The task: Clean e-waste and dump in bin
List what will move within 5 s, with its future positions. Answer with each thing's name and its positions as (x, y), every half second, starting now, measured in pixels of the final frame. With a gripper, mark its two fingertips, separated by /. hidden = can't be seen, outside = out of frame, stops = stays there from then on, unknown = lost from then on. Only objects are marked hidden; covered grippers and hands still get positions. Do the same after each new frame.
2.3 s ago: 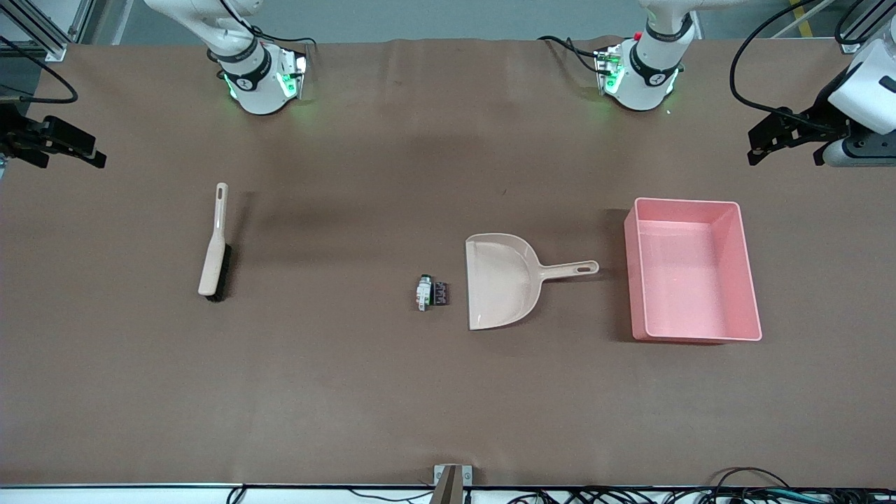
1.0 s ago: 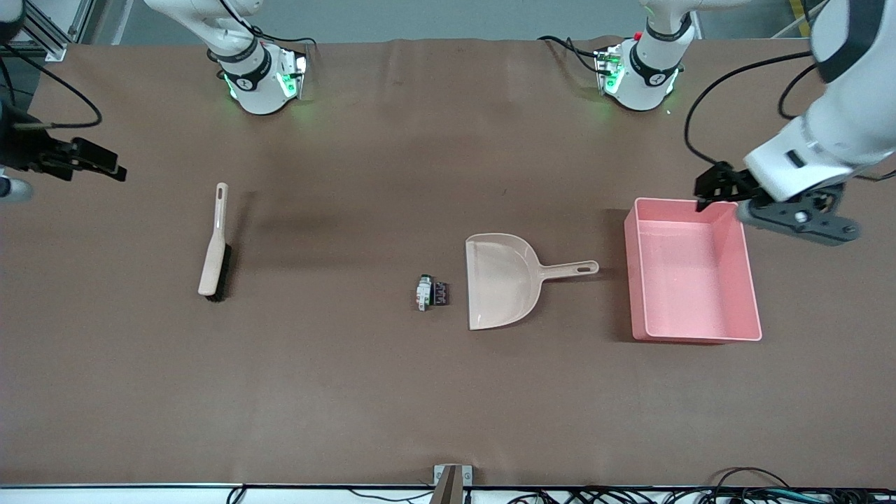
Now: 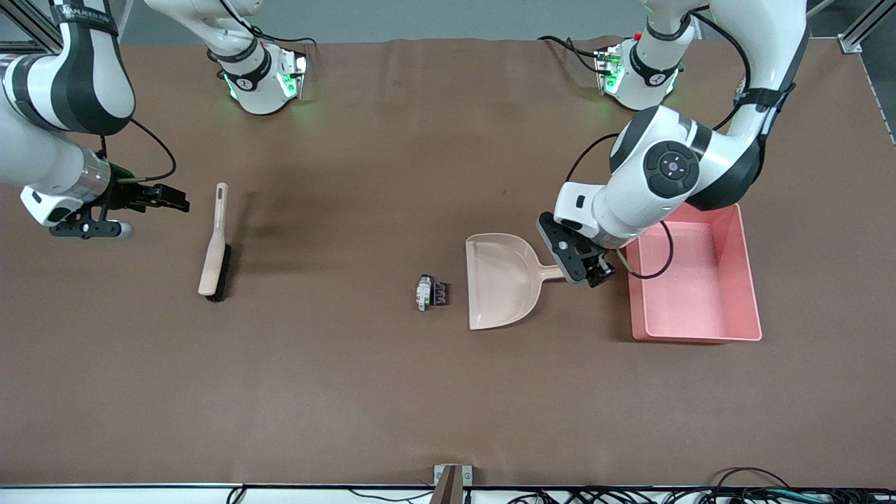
beige hand brush: (216, 248) (216, 248) (216, 248) (216, 248) (216, 248) (216, 248) (217, 248) (218, 248) (225, 248) (291, 245) (356, 242)
robot's left gripper: (555, 241)/(576, 278) (550, 254)/(557, 290) (547, 255)/(550, 289) (546, 251)/(550, 285) (546, 256)/(549, 287) (544, 261)/(547, 287) (543, 271)/(544, 287) (547, 271)/(548, 284) (550, 274)/(551, 287) (547, 274)/(549, 287) (541, 277)/(542, 290)
robot's right gripper: (145, 208)/(186, 207) (151, 211)/(190, 211) (175, 209)/(212, 209) (194, 211)/(229, 210) (201, 213)/(235, 211) (211, 213)/(230, 213) (216, 215)/(227, 214) (217, 215)/(227, 215) (226, 215)/(235, 216) (287, 214)/(296, 215) (365, 203)/(375, 204)

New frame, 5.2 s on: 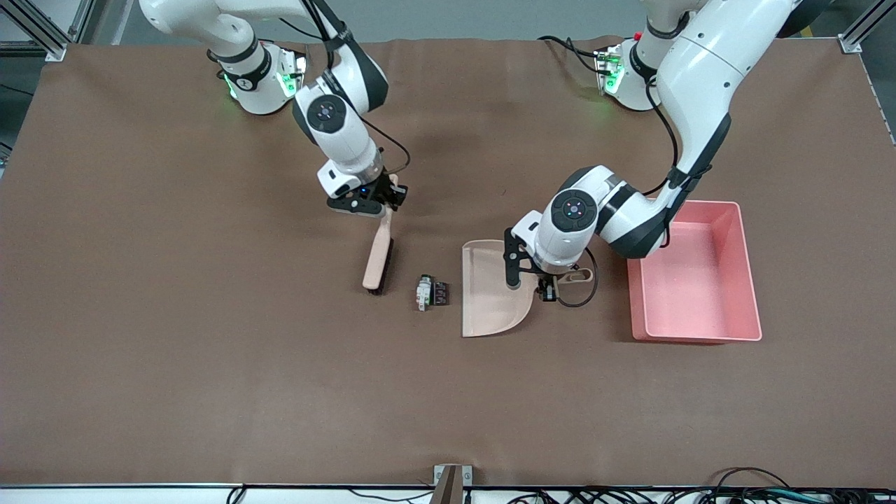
beige hand brush: (382, 241) (399, 247) (417, 253) (436, 256) (457, 252) (453, 255) (408, 277) (310, 273) (206, 243) (197, 230) (201, 233)
beige dustpan: (508, 287) (506, 287) (503, 287) (501, 287) (501, 287) (499, 289) (494, 295) (478, 295) (491, 308) (556, 328) (655, 333)
grey and orange electronic part: (424, 293) (428, 293) (432, 294) (444, 294) (466, 294) (475, 296) (469, 302) (454, 301) (467, 313) (531, 332) (632, 336)
black cylindrical capacitor: (440, 293) (443, 293) (447, 294) (459, 295) (489, 298) (512, 305) (508, 311) (492, 312) (507, 324) (572, 342) (671, 343)
robot's left gripper: (539, 278)/(540, 291) (534, 278)/(535, 291) (533, 280)/(534, 292) (532, 280)/(533, 293) (532, 280)/(533, 293) (533, 280)/(534, 293) (529, 286)/(530, 298) (511, 290)/(512, 302) (521, 299)/(524, 313) (595, 318)/(600, 333) (693, 317)/(700, 333)
robot's right gripper: (384, 206)/(394, 208) (407, 218)/(417, 220) (423, 218)/(433, 219) (434, 219)/(444, 220) (464, 213)/(475, 215) (470, 212)/(481, 215) (422, 239)/(433, 242) (314, 236)/(325, 238) (194, 204)/(204, 205) (198, 194)/(208, 195) (204, 198)/(213, 199)

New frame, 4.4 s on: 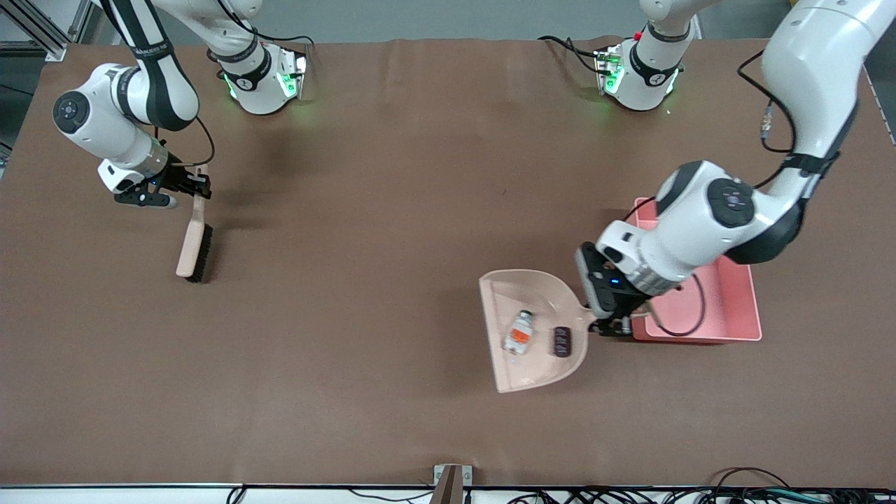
beige dustpan: (545, 328) (646, 334) (725, 323) (764, 298) (771, 283) (774, 282) (776, 285) (757, 297) (649, 302) (557, 305) (520, 297)
grey and orange electronic part: (519, 332) (624, 337) (703, 324) (744, 300) (752, 283) (744, 282) (683, 289) (648, 293) hidden (648, 293) (648, 293)
black cylindrical capacitor: (561, 342) (663, 344) (740, 333) (779, 311) (786, 292) (762, 287) (695, 286) (657, 286) hidden (657, 286) (657, 286)
robot's left gripper: (585, 316)/(589, 331) (682, 318)/(689, 334) (764, 310)/(772, 325) (800, 287)/(807, 302) (816, 270)/(820, 285) (823, 266)/(828, 281) (827, 266)/(831, 282) (818, 278)/(824, 295) (692, 285)/(697, 301) (594, 290)/(597, 305) (554, 286)/(557, 300)
robot's right gripper: (198, 194)/(207, 195) (202, 197)/(212, 198) (210, 200)/(223, 202) (193, 200)/(225, 205) (158, 209)/(194, 214) (80, 190)/(128, 192) (12, 208)/(68, 211) outside/(55, 210) (5, 206)/(62, 207) stops

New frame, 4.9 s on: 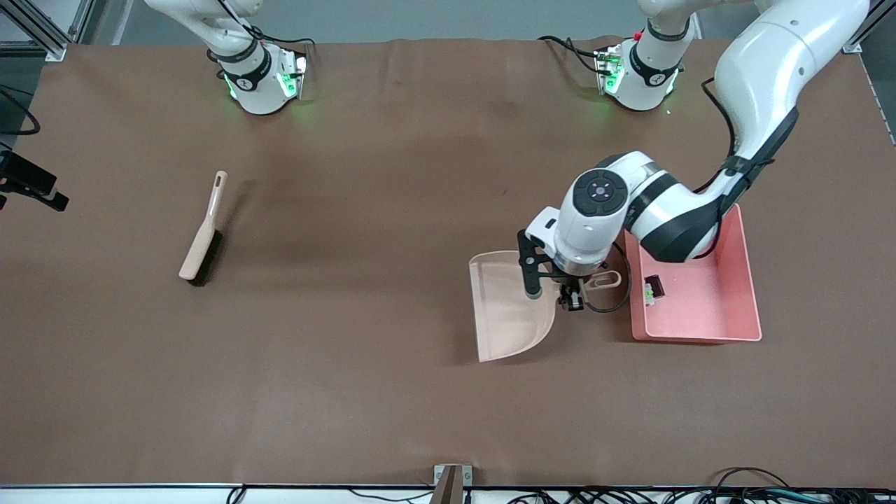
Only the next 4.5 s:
beige dustpan: (522, 301) (516, 287) stops
robot's left gripper: (559, 288)/(562, 302) (550, 277)/(552, 290) (547, 273)/(548, 286) (546, 275)/(547, 288) (548, 271)/(554, 301) (579, 269)/(609, 301) (644, 268)/(695, 290) (691, 244)/(749, 257) (739, 208)/(801, 211) (732, 162)/(792, 162)
robot's right gripper: (5, 205)/(63, 206) outside/(55, 205) (5, 191)/(65, 192) (7, 182)/(65, 187) stops

